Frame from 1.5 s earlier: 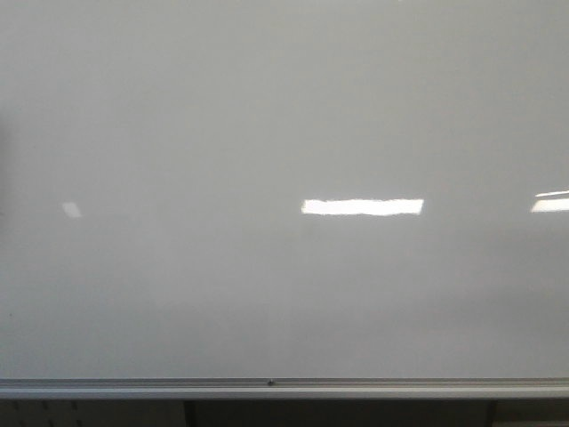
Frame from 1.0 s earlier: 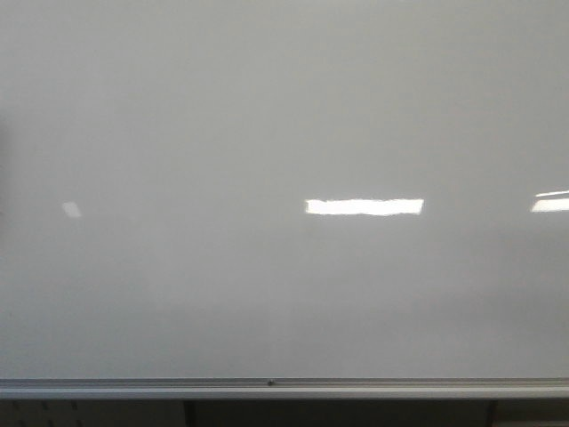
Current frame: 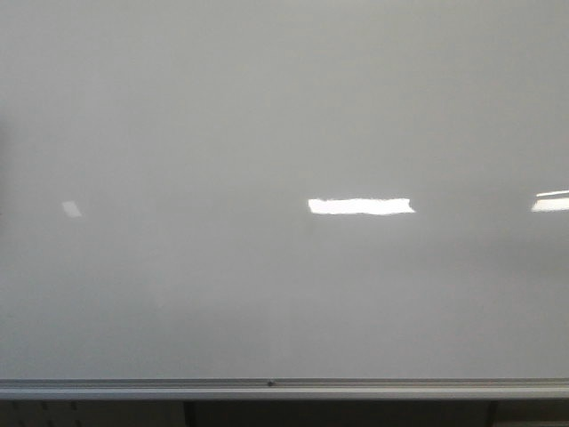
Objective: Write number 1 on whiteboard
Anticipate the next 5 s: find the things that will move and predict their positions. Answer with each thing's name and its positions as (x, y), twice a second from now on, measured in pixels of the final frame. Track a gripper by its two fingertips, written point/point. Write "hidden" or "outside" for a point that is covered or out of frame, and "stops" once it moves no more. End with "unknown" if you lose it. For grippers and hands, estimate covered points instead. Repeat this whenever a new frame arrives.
whiteboard marker with taped body: hidden hidden hidden hidden hidden hidden hidden hidden hidden (60, 132) (125, 155)
left gripper: outside outside outside outside outside outside outside outside outside (37, 193)/(43, 176) (81, 238)/(89, 217)

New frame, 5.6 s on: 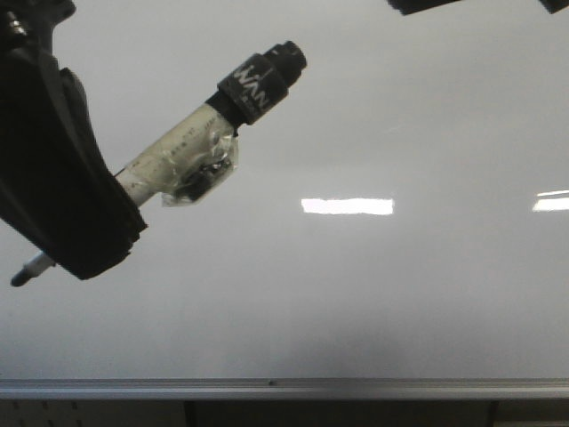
whiteboard marker with taped body: (165, 162) (193, 89) (194, 96) (192, 96) (320, 76) (443, 7) (463, 4) (457, 14) (451, 42) (435, 106) (405, 90)
left gripper: (114, 257)/(123, 235) (150, 185)/(159, 163) (153, 192)/(163, 171) (152, 192)/(162, 171) (168, 181)/(183, 154) (108, 95)/(116, 75) outside outside outside outside outside
right gripper: (378, 0)/(395, 2) (282, 0)/(304, 42) (249, 0)/(262, 50) (244, 11)/(261, 50) (346, 14)/(358, 38) outside outside outside (469, 9)/(476, 11) (441, 54)/(452, 67) (425, 65)/(437, 78)

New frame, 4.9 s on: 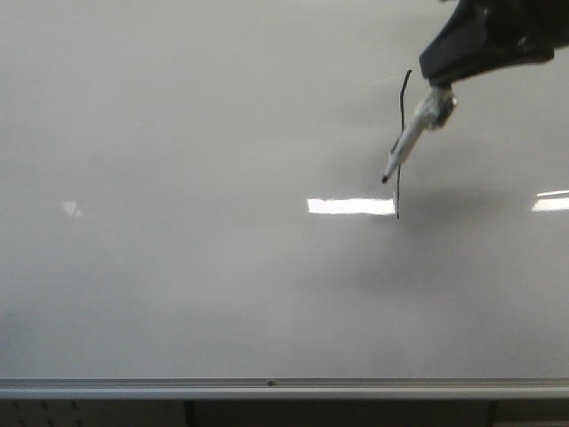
whiteboard marker with taped body: (422, 121) (345, 2) (316, 7) (302, 8) (289, 18) (271, 34) hidden (0, 169) hidden hidden hidden
left gripper: outside outside (333, 55)/(274, 76) (346, 65)/(302, 87) (312, 79)/(287, 95) (276, 104)/(256, 114) outside outside outside outside outside

